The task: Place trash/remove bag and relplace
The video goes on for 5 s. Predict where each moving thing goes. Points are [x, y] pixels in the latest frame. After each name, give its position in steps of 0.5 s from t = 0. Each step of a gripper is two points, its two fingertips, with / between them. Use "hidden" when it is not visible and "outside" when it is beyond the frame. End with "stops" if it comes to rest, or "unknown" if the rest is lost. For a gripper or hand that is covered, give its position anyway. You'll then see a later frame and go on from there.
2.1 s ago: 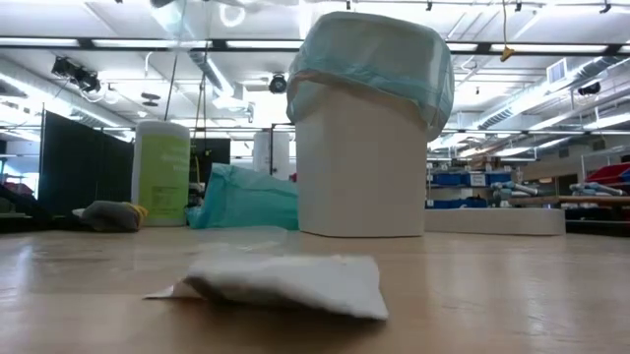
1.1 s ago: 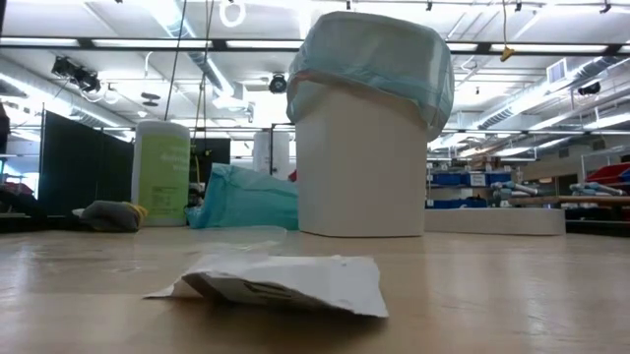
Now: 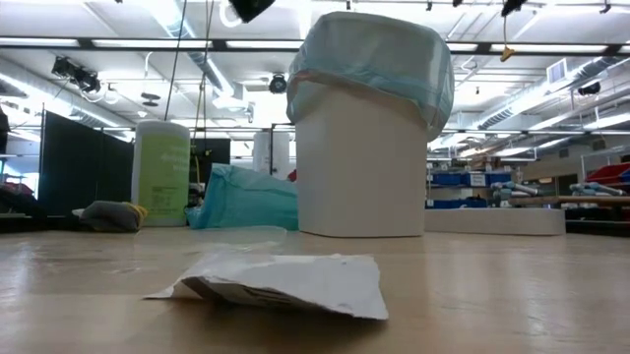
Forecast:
clear plastic lid: [213, 240] [213, 240] [213, 240] [213, 240] [227, 241] [241, 243] [244, 243] [244, 243] [244, 243] [245, 242] [248, 239]
clear plastic film scrap: [234, 248] [234, 248] [234, 248] [234, 248] [234, 248] [234, 248] [234, 248] [234, 248] [234, 248] [238, 246] [246, 243]
robot's left gripper: outside [209, 79]/[201, 67] [179, 129]/[156, 109] [226, 212]/[207, 202] [226, 285]/[219, 283] [276, 228]/[276, 228] [295, 133]/[295, 132] [243, 79]/[243, 77] [204, 80]/[204, 78] [196, 68]/[195, 66] [194, 68]/[193, 67]
robot's right gripper: outside [475, 11]/[459, 44] [473, 50]/[461, 82] [485, 76]/[473, 105] [494, 77]/[481, 108] [494, 78]/[481, 108] [466, 64]/[452, 97] [373, 88]/[361, 122] [262, 106]/[271, 151] [246, 178]/[263, 217] [323, 251]/[325, 253]

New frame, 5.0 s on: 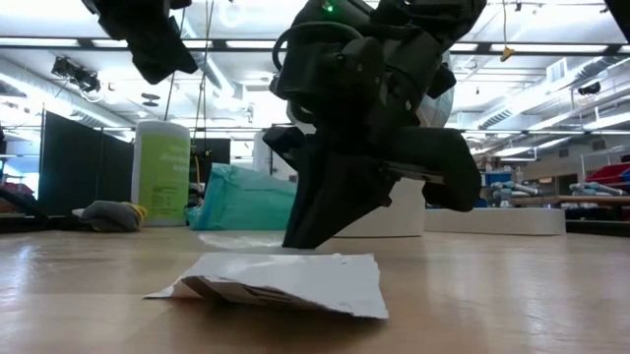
clear plastic lid: [248, 239] [304, 240] [316, 241] stops
clear plastic film scrap: [246, 243] [291, 245] [300, 246] [300, 246] [300, 246] [300, 246] [305, 245] [337, 245] [388, 245] [417, 246] [445, 248]
robot's right gripper: [323, 251]/[325, 253] [333, 195]/[333, 195] [358, 106]/[358, 108] [328, 165]/[336, 189] [312, 179]/[323, 197] [324, 191]/[331, 205] [324, 210]/[330, 221] [366, 232]/[366, 232] [483, 248]/[483, 248] [437, 164]/[427, 182] [496, 184]/[464, 216]

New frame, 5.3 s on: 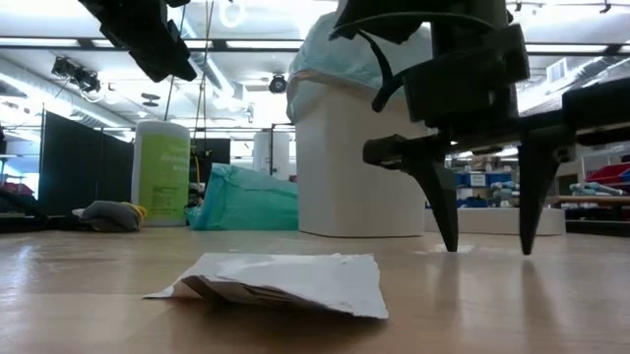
white trash bin with blue liner: [365, 126] [365, 126] [365, 126] [365, 126] [383, 118] [404, 108] [411, 105] [397, 112] [406, 115] [415, 118] [417, 119]
clear plastic film scrap: [463, 249] [470, 248] [358, 127] hidden hidden hidden hidden hidden hidden hidden hidden
robot's left gripper: [193, 76]/[192, 75] [194, 77]/[193, 76] [200, 72]/[199, 70] [212, 55]/[211, 54] [213, 54]/[213, 52] [221, 48]/[220, 46] [225, 44]/[225, 43] [230, 38]/[230, 36] [230, 38]/[230, 36] [224, 47]/[216, 36] [284, 148]/[274, 138]
robot's right gripper: [495, 215]/[471, 232] [479, 235]/[478, 235] [352, 101]/[352, 101] outside [336, 37]/[336, 39] [362, 5]/[357, 29] outside outside/[387, 8] outside outside outside

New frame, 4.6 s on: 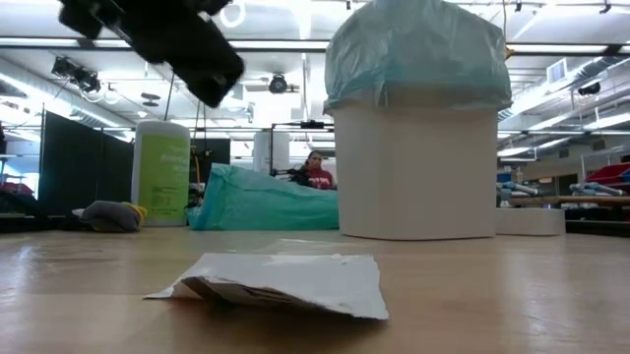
clear plastic lid: [317, 245] [317, 245] [308, 246] [310, 233] [346, 200] [369, 64] hidden hidden hidden hidden hidden
robot's left gripper: [241, 61]/[231, 48] [289, 162]/[280, 153] [334, 220]/[325, 217] [323, 269]/[315, 271] [357, 185]/[357, 184] [369, 51]/[369, 50] outside outside outside outside outside

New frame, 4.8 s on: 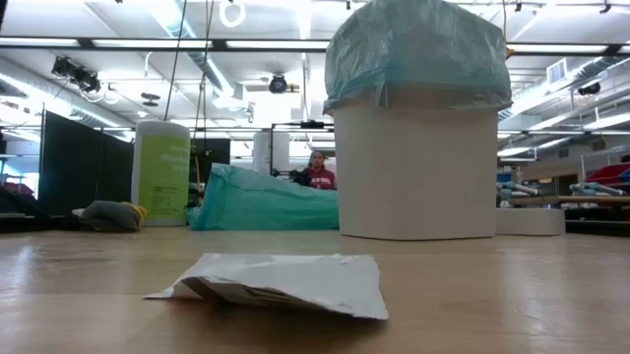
torn printed paper scrap: [281, 285] [281, 285] [281, 285] [281, 285] [281, 285] [281, 272] hidden hidden hidden hidden hidden
robot's left gripper: outside [236, 14]/outside [300, 133]/[286, 94] [278, 206]/[260, 163] [249, 256]/[225, 226] [269, 286]/[257, 271] [278, 183]/[277, 182] outside outside outside outside

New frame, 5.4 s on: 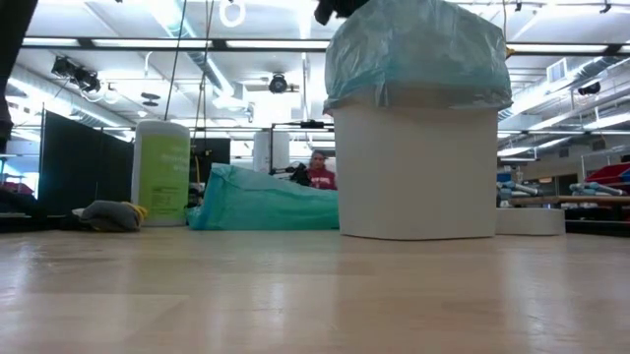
white trash bin with blue liner: [417, 119] [417, 119] [401, 121] [384, 123] [367, 125] [365, 125] [364, 126] [361, 126] [354, 125] [346, 128] [339, 132]
robot's left gripper: [385, 14]/[389, 11] outside [301, 8]/[302, 7] [268, 1]/outside [257, 11]/[258, 10] [238, 19]/[239, 18] [280, 9]/[281, 6] [306, 17]/[308, 12] [318, 65]/[320, 61] [303, 107]/[306, 104] [247, 109]/[250, 106]
robot's right gripper: outside outside [511, 47]/[511, 47] [494, 90]/[494, 90] [434, 106]/[434, 106] [475, 103]/[475, 103] [483, 105]/[483, 105] [456, 126]/[456, 126] [435, 155]/[435, 155] [427, 155]/[427, 155] [464, 157]/[464, 157]

